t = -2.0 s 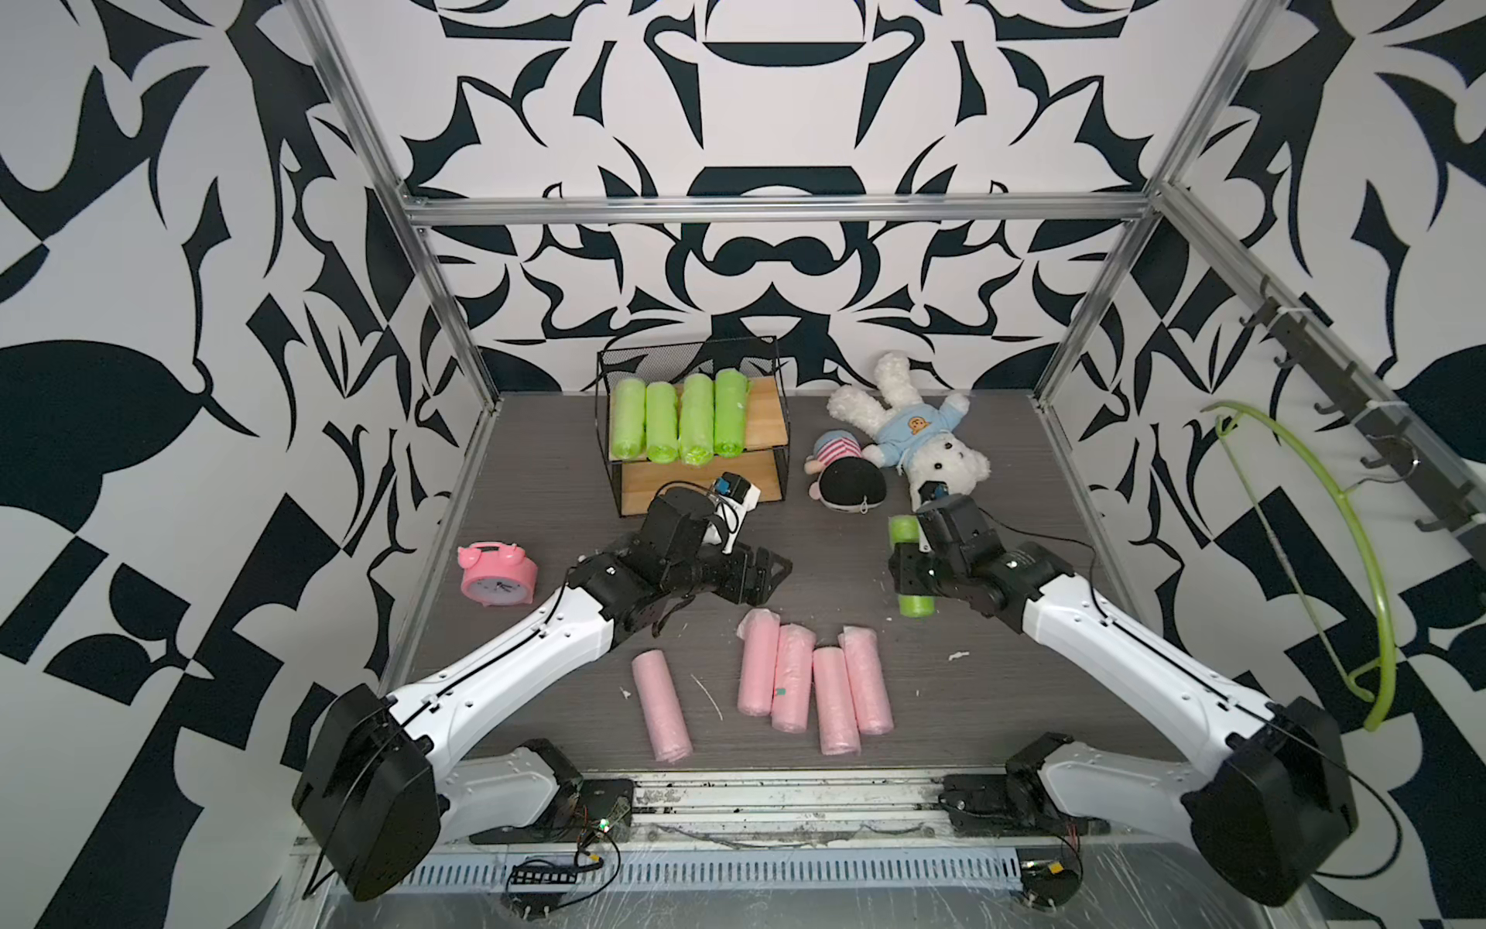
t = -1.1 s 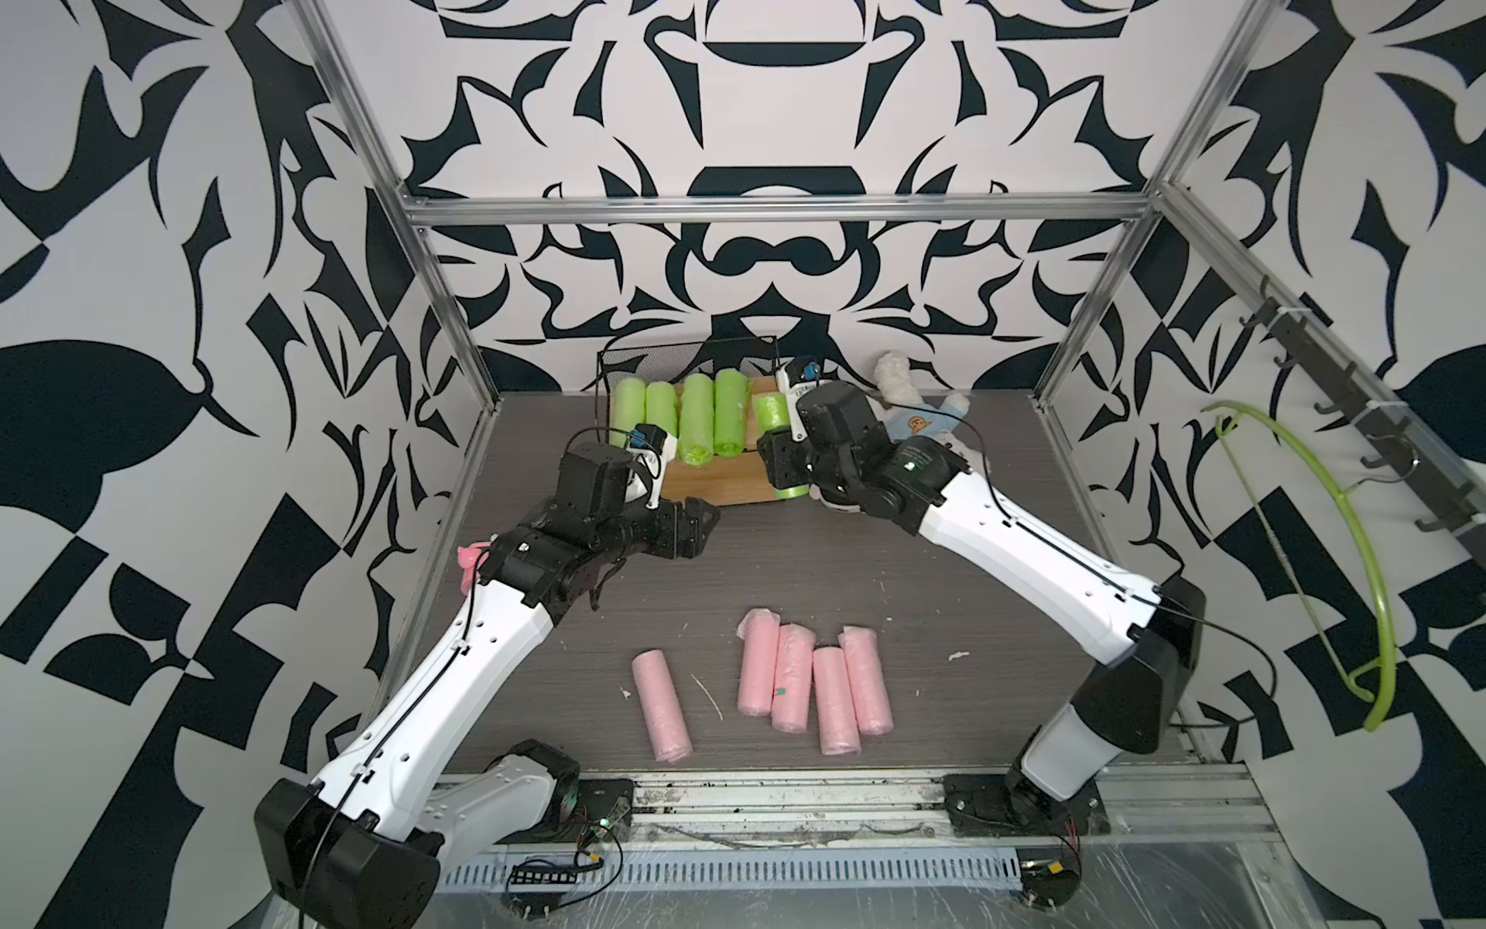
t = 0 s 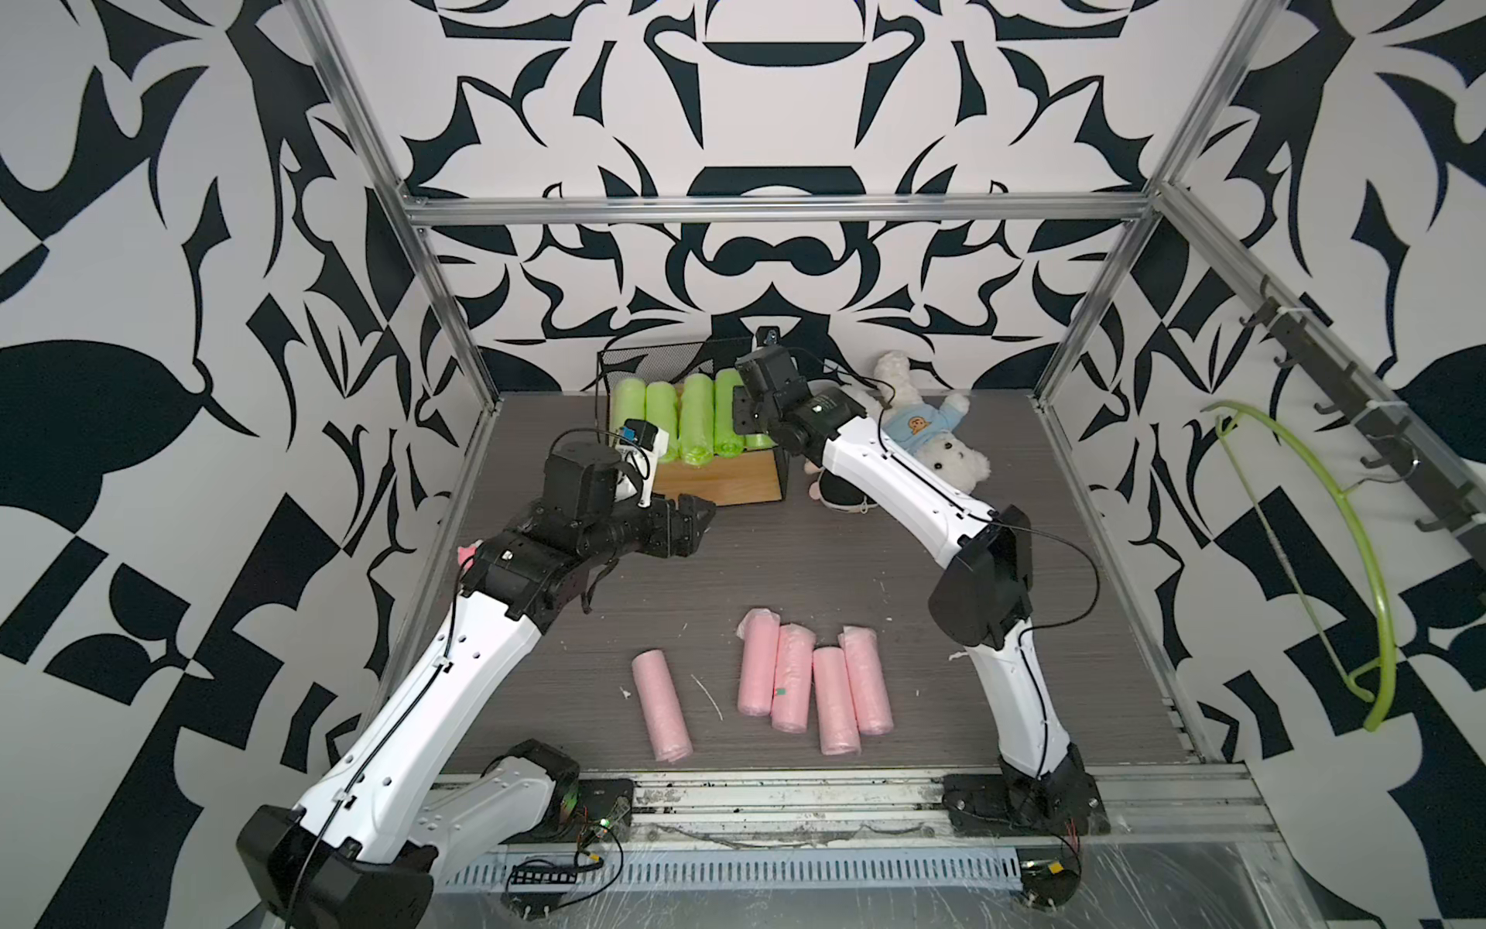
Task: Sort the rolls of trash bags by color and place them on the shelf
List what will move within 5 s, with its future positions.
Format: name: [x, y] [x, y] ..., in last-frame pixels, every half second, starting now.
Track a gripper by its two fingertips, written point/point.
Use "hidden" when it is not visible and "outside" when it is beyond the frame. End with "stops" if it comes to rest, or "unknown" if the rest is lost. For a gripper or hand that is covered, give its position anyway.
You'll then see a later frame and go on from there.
robot's left gripper: [666, 501]/[715, 510] [666, 501]/[715, 510] [674, 503]/[720, 511] [675, 507]/[721, 514] [674, 507]/[721, 514] [674, 507]/[721, 514] [674, 509]/[721, 516] [675, 533]/[720, 538] [689, 590]/[730, 591] [695, 608]/[737, 607] [700, 604]/[742, 604]
robot's right gripper: [734, 394]/[763, 393] [734, 375]/[768, 375] [750, 398]/[794, 393] [744, 453]/[781, 448] [741, 446]/[777, 443] [745, 432]/[774, 430] [746, 434]/[775, 429] [760, 430]/[799, 422] [831, 542]/[872, 532] [856, 653]/[896, 647] [841, 658]/[872, 654]

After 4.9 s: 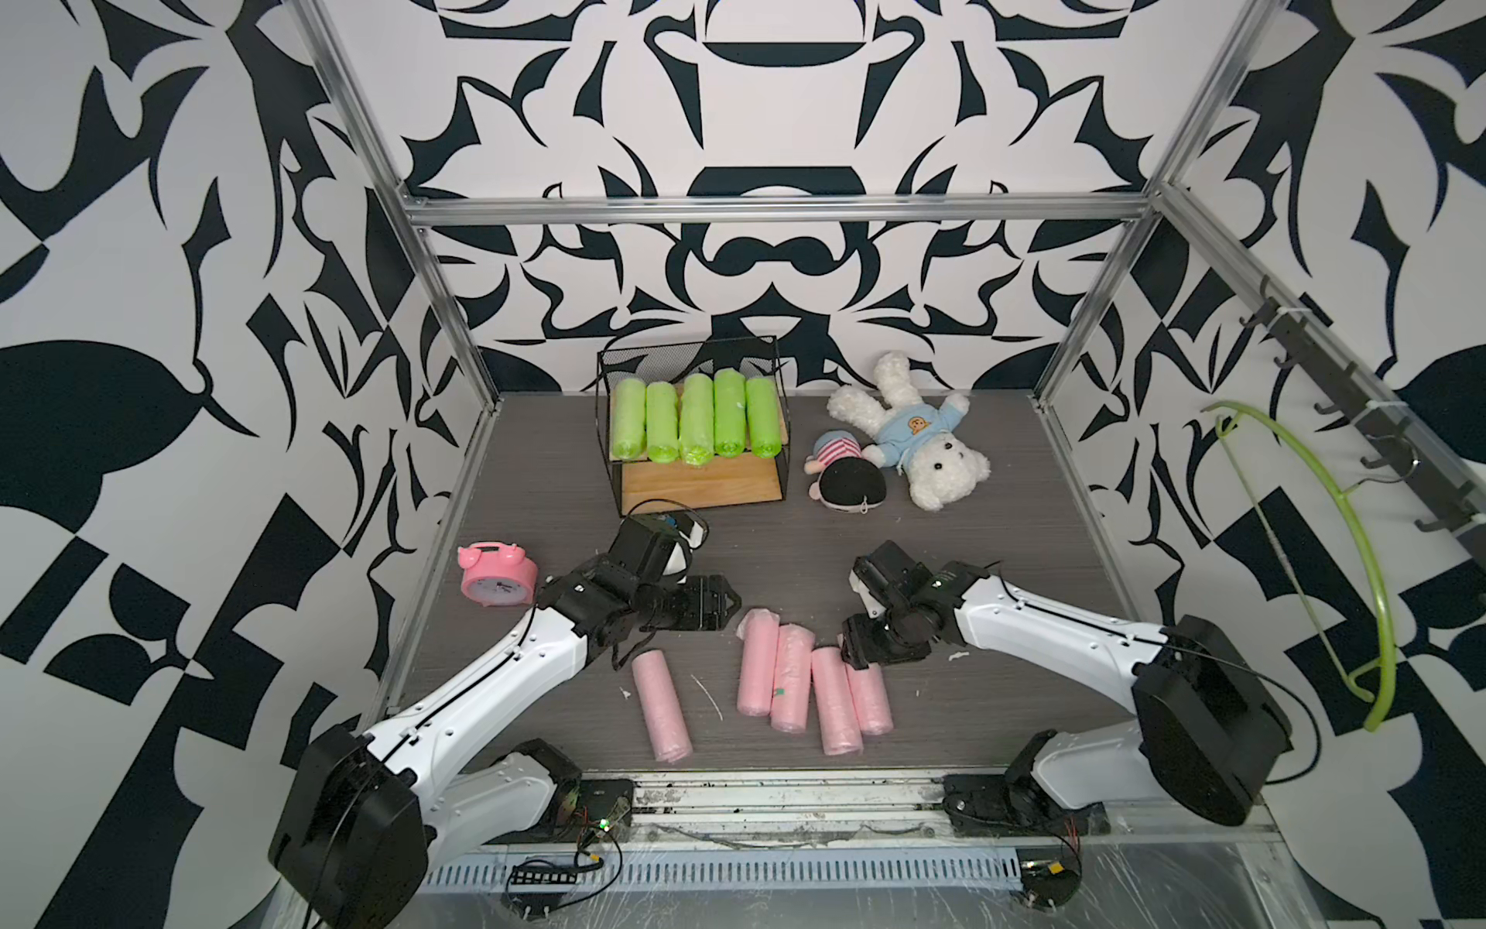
pink trash bag roll: [866, 678] [871, 676] [840, 618] [809, 560] [794, 532] [772, 534] [719, 520] [675, 496] [657, 483] [645, 475] [641, 474]
robot's left gripper: [699, 605]/[741, 605] [707, 598]/[749, 598] [738, 596]/[778, 599] [777, 589]/[813, 589] [788, 574]/[809, 574] [781, 569]/[796, 571] [691, 560]/[712, 564] [659, 526]/[674, 536] [630, 519]/[644, 528] [627, 512]/[642, 520] [623, 506]/[650, 521]
robot's right gripper: [840, 657]/[873, 653] [844, 654]/[875, 651] [860, 590]/[880, 592] [806, 518]/[819, 525] [795, 502]/[804, 512] [793, 499]/[808, 512] [807, 514]/[841, 521] [813, 519]/[850, 520] [813, 526]/[850, 526] stops

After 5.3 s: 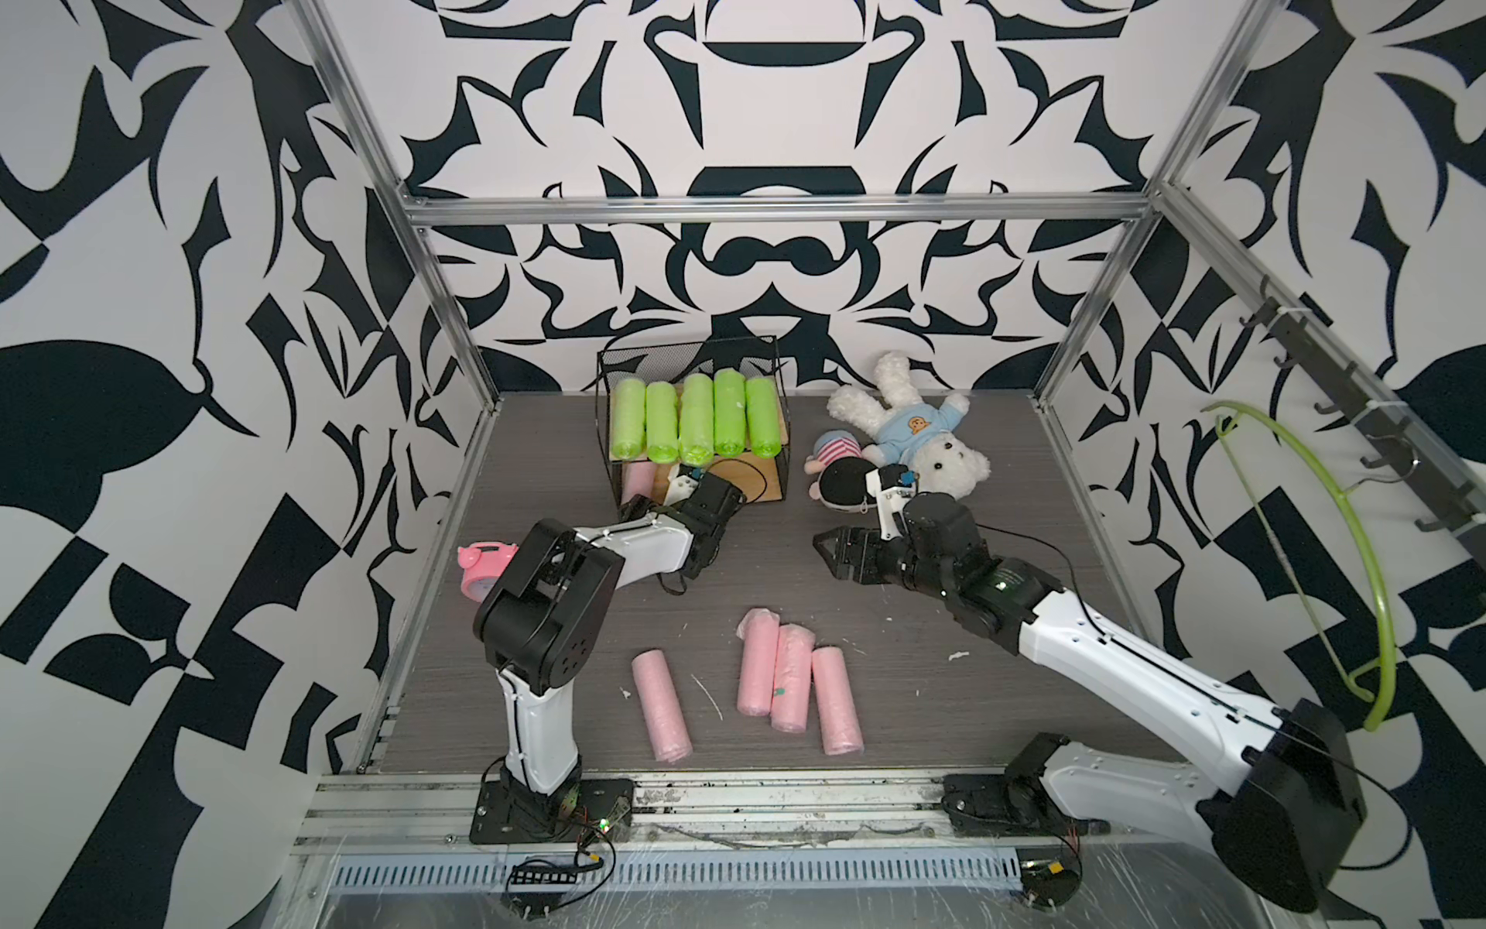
pink trash bag roll: [836, 699] [836, 699] [836, 699] [836, 699] [836, 699] [836, 699] [843, 694] [840, 614] [804, 548] [788, 526] [783, 520]
robot's left gripper: [624, 509]/[657, 525] [630, 541]/[652, 552] [631, 532]/[640, 538] [640, 519]/[654, 527] [671, 542]/[702, 556] [682, 556]/[720, 568] [685, 560]/[723, 571] [727, 561]/[770, 570] [779, 577]/[815, 581] [781, 561]/[807, 565] [771, 545]/[795, 547]
robot's right gripper: [813, 542]/[849, 542] [812, 543]/[849, 544] [811, 544]/[847, 544] [813, 550]/[850, 550] [825, 645]/[866, 639] [817, 672]/[854, 669] [813, 671]/[837, 670] [838, 589]/[857, 591] [805, 506]/[817, 513] [799, 494]/[808, 503] [799, 487]/[807, 497]

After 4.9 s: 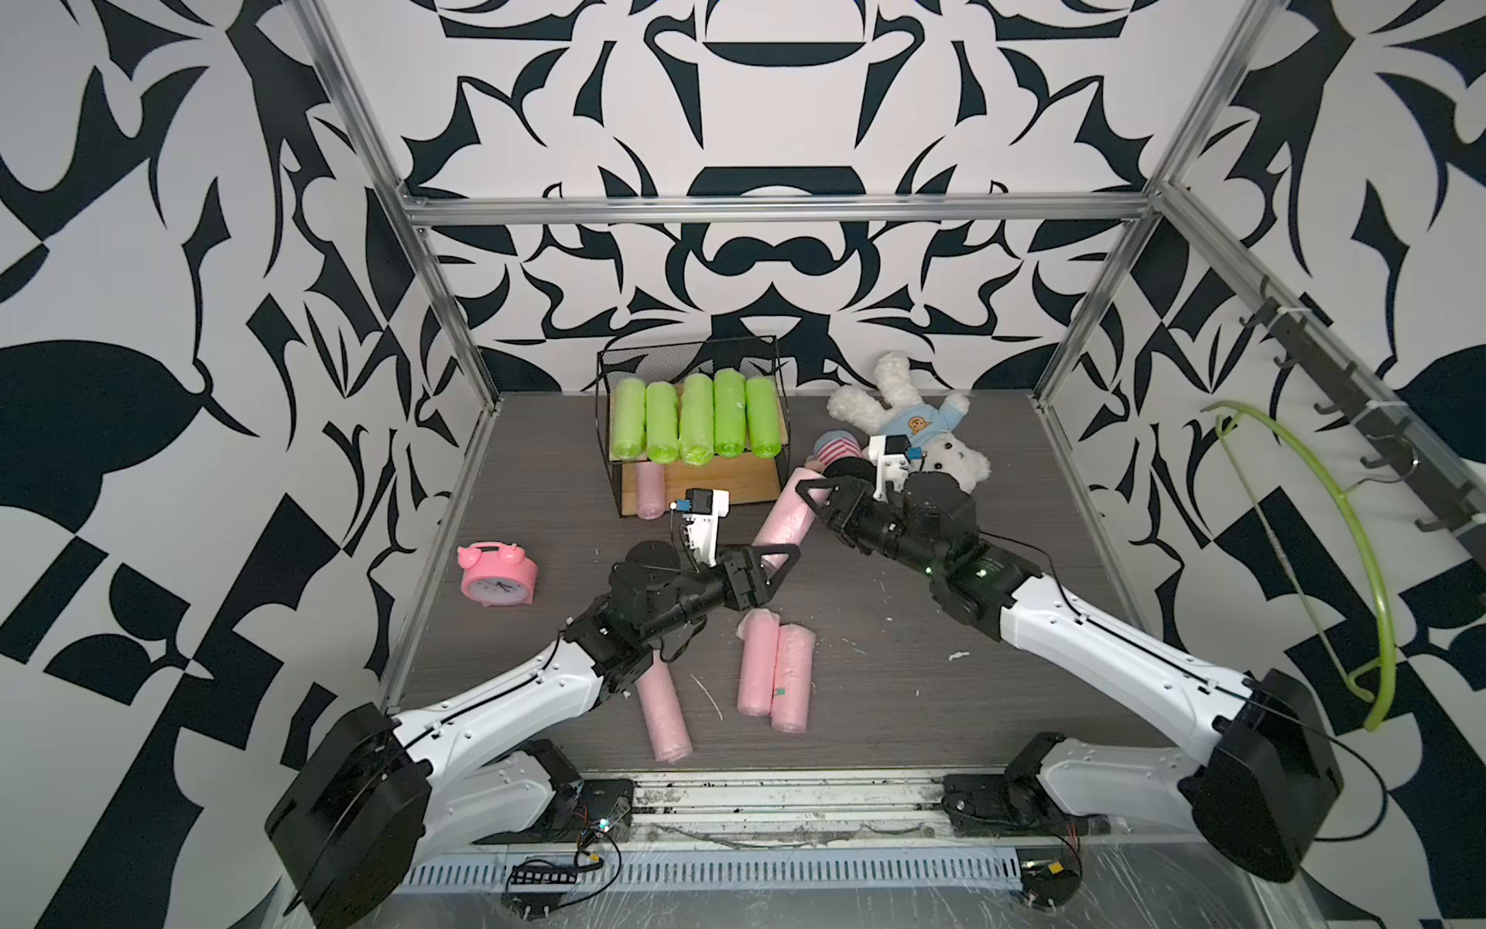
pink trash bag roll: [785, 520] [778, 518] [745, 543] [706, 532] [681, 506] [674, 483] stops
robot's left gripper: [772, 549]/[798, 552] [772, 540]/[783, 540] [737, 560]/[751, 561] [683, 571]/[699, 570] [676, 522]/[692, 521] [675, 505]/[690, 505] [665, 496]/[687, 496] [655, 499]/[691, 498] [660, 505]/[706, 504] [669, 531]/[719, 529] [688, 560]/[734, 559]
robot's right gripper: [799, 489]/[807, 498] [797, 486]/[804, 496] [811, 488]/[840, 510] [831, 504]/[870, 518] [826, 511]/[867, 522] [820, 517]/[860, 527] [820, 518]/[860, 528] [826, 520]/[866, 529] [831, 525]/[873, 533] [817, 571]/[862, 572] [813, 634]/[858, 630]

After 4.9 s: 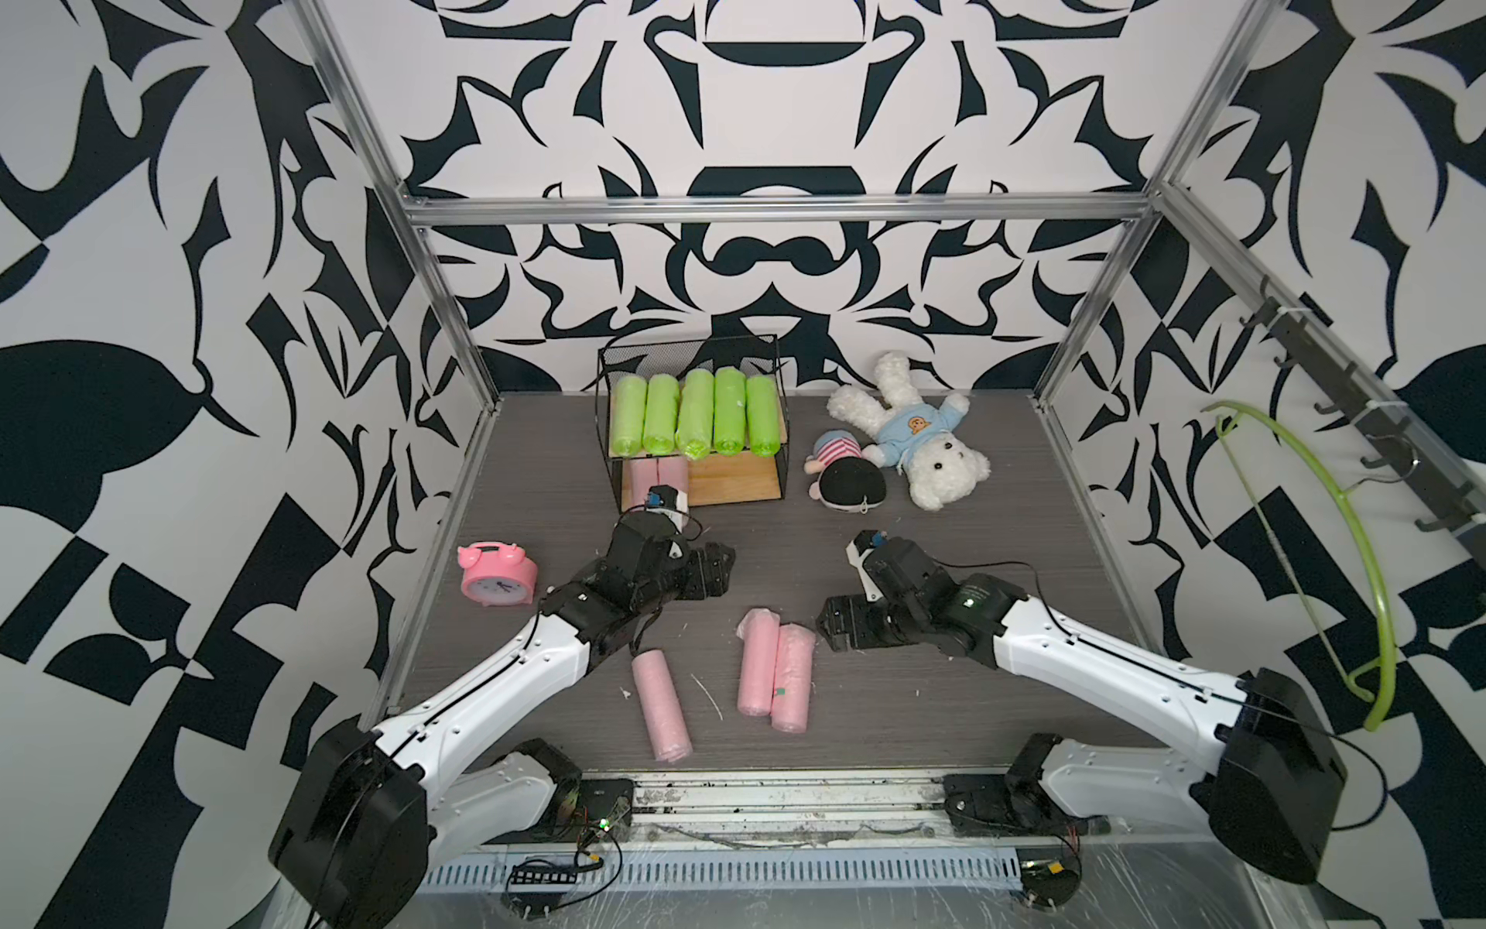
pink trash bag roll: [792, 678] [787, 672] [782, 663] [778, 612] [774, 560] [770, 522] [767, 521] [737, 535] [714, 508] [704, 484] [699, 474]
robot's left gripper: [688, 556]/[734, 555] [682, 571]/[728, 569] [681, 573]/[727, 572] [712, 587]/[751, 583] [757, 573]/[782, 572] [761, 558]/[779, 555] [758, 548]/[770, 548] [723, 561]/[741, 561] [702, 534]/[724, 536] [701, 507]/[721, 511] [693, 502]/[712, 505]
robot's right gripper: [814, 628]/[860, 624] [788, 664]/[826, 663] [766, 652]/[794, 655] [791, 576]/[809, 580] [774, 516]/[786, 525] [767, 505]/[775, 515] [767, 500]/[776, 513] [798, 492]/[824, 512] [811, 520]/[852, 528] stops

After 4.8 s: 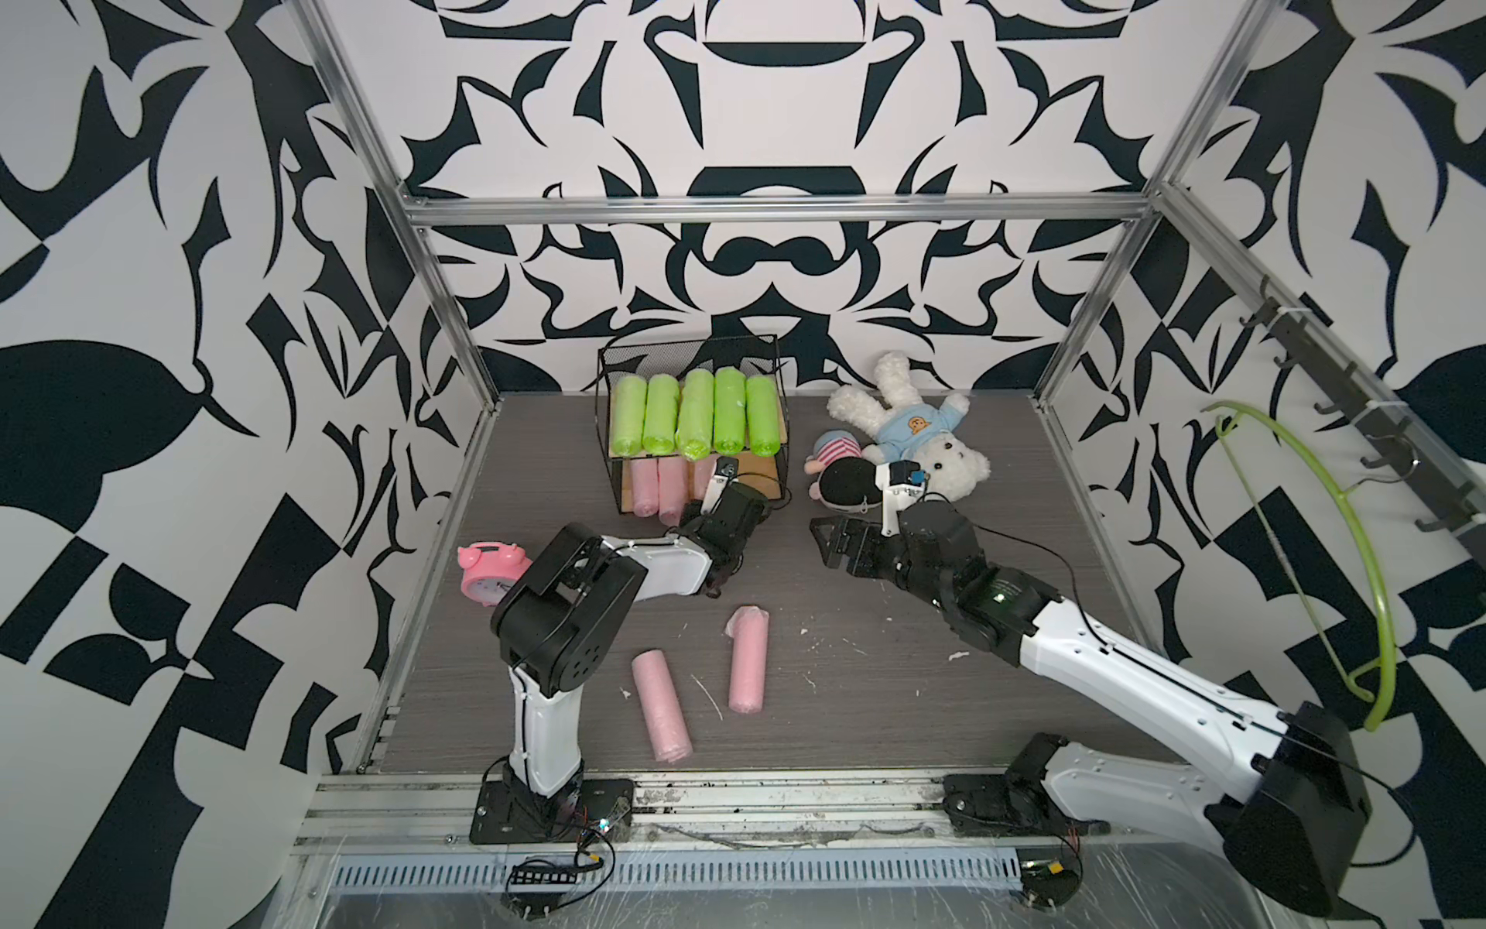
robot's left gripper: [697, 505]/[717, 508] [687, 499]/[706, 503] [674, 503]/[707, 508] [678, 511]/[716, 516] [675, 535]/[700, 536] [656, 533]/[679, 532] [666, 521]/[688, 520] [691, 534]/[709, 533] [709, 514]/[721, 513] [699, 532]/[723, 528] [686, 542]/[714, 537]
robot's right gripper: [811, 525]/[854, 531] [807, 526]/[849, 531] [802, 532]/[845, 537] [806, 548]/[850, 553] [793, 584]/[839, 585] [791, 589]/[837, 589] [790, 592]/[834, 591] [788, 593]/[833, 592] [788, 593]/[831, 592] [759, 619]/[801, 617] [728, 630]/[760, 634]

